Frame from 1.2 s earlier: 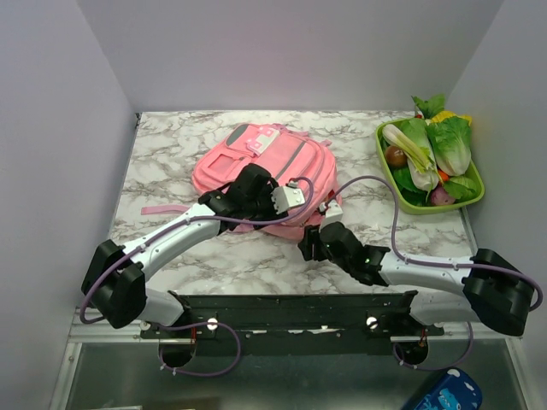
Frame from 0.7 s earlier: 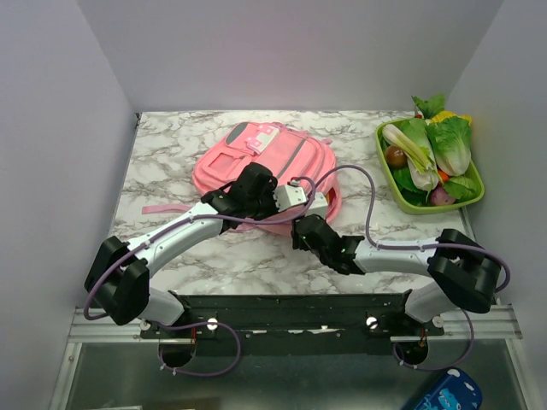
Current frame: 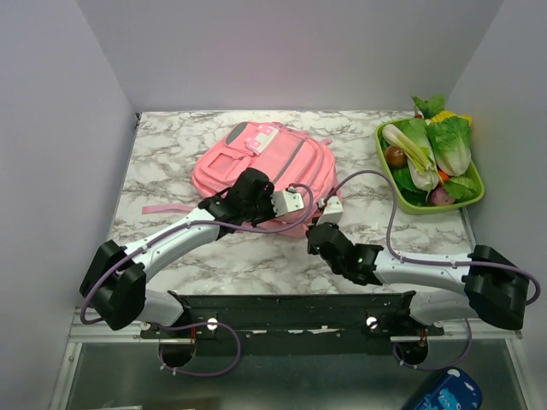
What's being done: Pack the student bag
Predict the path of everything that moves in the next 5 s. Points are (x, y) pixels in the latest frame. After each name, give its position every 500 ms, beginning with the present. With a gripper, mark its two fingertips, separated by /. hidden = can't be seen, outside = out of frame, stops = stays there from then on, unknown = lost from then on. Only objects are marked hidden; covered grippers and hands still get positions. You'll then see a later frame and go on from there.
pink backpack: (266, 178) (266, 178) (266, 178) (266, 178) (266, 179) (267, 181) (265, 182) (263, 185) (250, 187) (243, 189) (242, 190)
robot's left gripper: (269, 209)/(269, 209) (267, 210)/(267, 210) (266, 210)/(266, 210) (266, 210)/(266, 210) (266, 210)/(266, 210) (267, 213)/(267, 213) (266, 212)/(266, 212) (259, 216)/(259, 216) (226, 215)/(226, 215) (195, 207)/(201, 218) (268, 192)/(275, 208)
robot's right gripper: (308, 230)/(308, 230) (315, 233)/(315, 233) (292, 236)/(303, 233) (296, 229)/(305, 227) (301, 230)/(301, 230) (313, 235)/(313, 235) (323, 223)/(323, 223) (334, 210)/(334, 210) (330, 197)/(330, 197) (308, 204)/(308, 204) (307, 204)/(307, 204)

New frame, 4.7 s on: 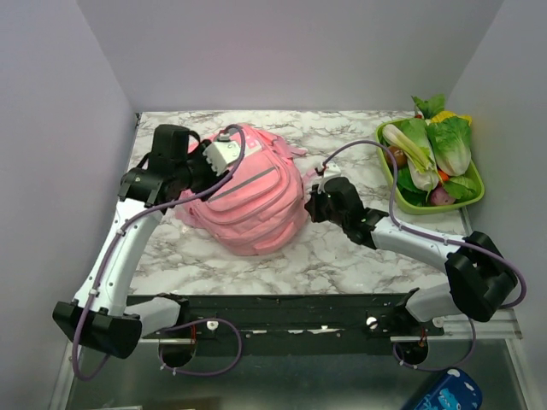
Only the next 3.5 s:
pink backpack: (243, 190) (241, 190) (240, 189) (240, 188) (248, 199) (251, 202) stops
robot's left gripper: (211, 170)/(222, 187) (273, 194)/(279, 205) (282, 197)/(286, 205) (285, 196)/(285, 196) (281, 213)/(281, 213) (274, 230)/(274, 230) (268, 188)/(280, 214) (219, 191)/(240, 206)
robot's right gripper: (306, 205)/(306, 205) (307, 204)/(307, 204) (307, 203)/(307, 203) (310, 203)/(310, 203) (316, 199)/(316, 199) (314, 200)/(314, 200) (314, 190)/(329, 188) (331, 209)/(347, 207)

